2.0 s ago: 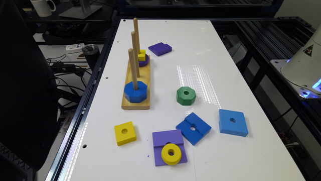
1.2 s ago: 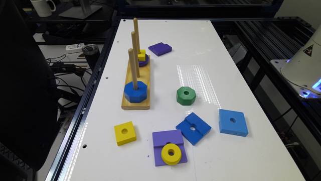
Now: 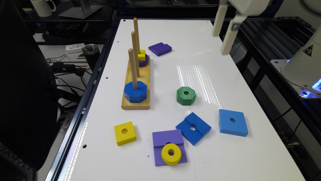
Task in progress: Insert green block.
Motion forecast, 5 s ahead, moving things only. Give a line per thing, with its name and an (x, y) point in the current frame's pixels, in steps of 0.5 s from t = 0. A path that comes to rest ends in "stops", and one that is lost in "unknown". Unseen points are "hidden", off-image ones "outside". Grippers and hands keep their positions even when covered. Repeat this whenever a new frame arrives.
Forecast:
gripper: (215, 44) (195, 68) (186, 78) (185, 79) (186, 79) (186, 89) (185, 96) (184, 99) stops

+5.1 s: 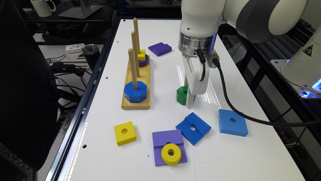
green octagonal block: (186, 96) (186, 96) (186, 96) (186, 96) (185, 93) (187, 81) (190, 66) (195, 48) (196, 36) (197, 30) (197, 30)
gripper: (184, 99) (184, 99) (184, 99) (184, 99) (183, 97) (184, 87) (187, 73) (191, 56) (192, 43) (193, 38) (193, 37)

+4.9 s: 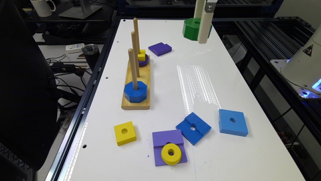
green octagonal block: (197, 30) (197, 30) (194, 30) (187, 31) (180, 32) (167, 35) (150, 37) (140, 39) (138, 39) stops
gripper: (193, 37) (193, 37) (193, 37) (191, 37) (180, 40) (165, 42) (150, 45) (141, 47) stops

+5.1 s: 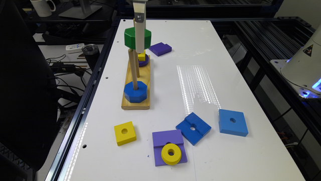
green octagonal block: (137, 39) (135, 37) (132, 38) (129, 39) (129, 42) (129, 44) (128, 44) (127, 45) (127, 46) (128, 48) (128, 49)
gripper: (138, 47) (136, 44) (130, 47) (130, 47) (130, 50) (130, 52) (129, 51) (127, 52) (127, 54) (127, 54) (128, 57)

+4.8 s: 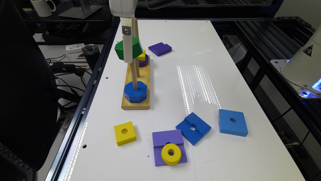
gripper: (128, 56) (128, 57) (127, 57) (128, 58) (129, 60) (128, 60) (129, 61) (129, 62) (127, 63) stops

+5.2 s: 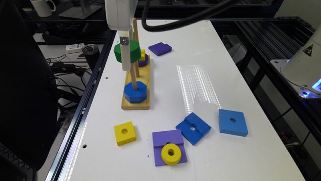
green octagonal block: (127, 52) (127, 52) (127, 52) (127, 52) (127, 52) (127, 52) (127, 52) (121, 53) (115, 53) stops
gripper: (126, 64) (126, 64) (126, 64) (126, 64) (126, 64) (126, 64) (126, 64) (113, 66) stops

